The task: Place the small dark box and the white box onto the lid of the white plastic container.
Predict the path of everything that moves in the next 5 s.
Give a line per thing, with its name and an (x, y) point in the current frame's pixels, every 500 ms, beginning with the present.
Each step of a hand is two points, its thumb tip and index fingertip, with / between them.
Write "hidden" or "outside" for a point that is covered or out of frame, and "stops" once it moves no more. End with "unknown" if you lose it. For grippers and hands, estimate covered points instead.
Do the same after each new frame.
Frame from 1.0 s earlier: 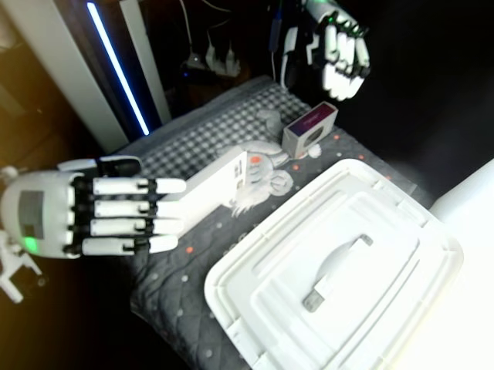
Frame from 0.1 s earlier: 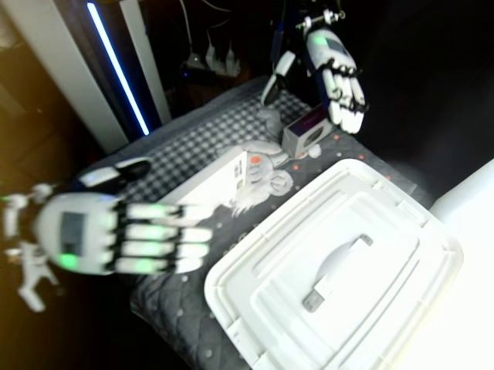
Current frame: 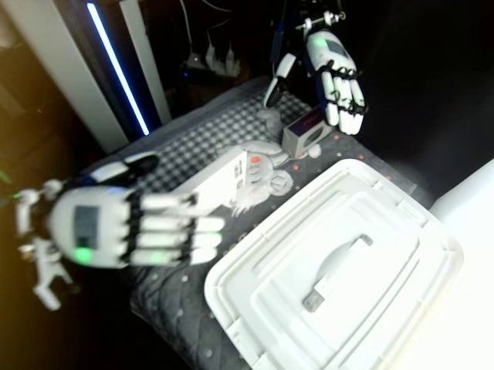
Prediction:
small dark purple box: (310, 130) (310, 130) (310, 130) (310, 130) (305, 125) (306, 125) (310, 125) (325, 130) (345, 146) (357, 162) (360, 177)
flat white box: (202, 193) (202, 193) (202, 193) (203, 193) (200, 189) (201, 185) (204, 183) (218, 180) (246, 190) (271, 212) (280, 228)
left robot hand: (157, 160)/(218, 200) (165, 163)/(232, 203) (175, 161)/(242, 197) (184, 174)/(238, 200) (182, 183)/(216, 202) (181, 184)/(207, 204) (181, 184)/(204, 206) (193, 180)/(216, 205) (217, 183)/(244, 212) (244, 200)/(273, 225) (260, 217)/(286, 241)
right robot hand: (267, 107)/(333, 125) (267, 113)/(333, 136) (268, 119)/(330, 148) (270, 126)/(318, 158) (282, 118)/(300, 150) (289, 114)/(300, 146) (293, 113)/(306, 145) (306, 114)/(322, 150) (322, 129)/(345, 169) (330, 151)/(357, 189) (332, 172)/(361, 201)

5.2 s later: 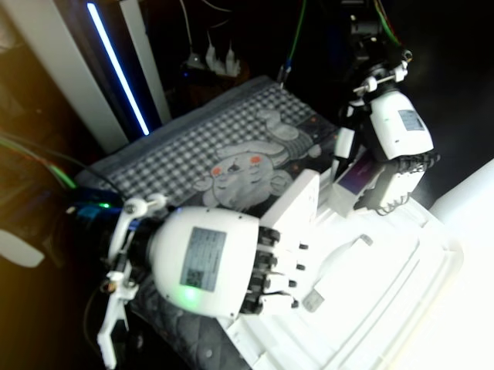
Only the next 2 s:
small dark purple box: (361, 183) (384, 219) (387, 213) stops
flat white box: (283, 235) (300, 265) (309, 291) stops
left robot hand: (266, 224)/(292, 247) (269, 214)/(358, 229) (262, 200)/(361, 213) (241, 156)/(340, 148) (243, 49)/(302, 53)
right robot hand: (333, 181)/(363, 207) (335, 189)/(392, 237) (328, 179)/(390, 228) (325, 134)/(415, 148) (312, 77)/(420, 28)

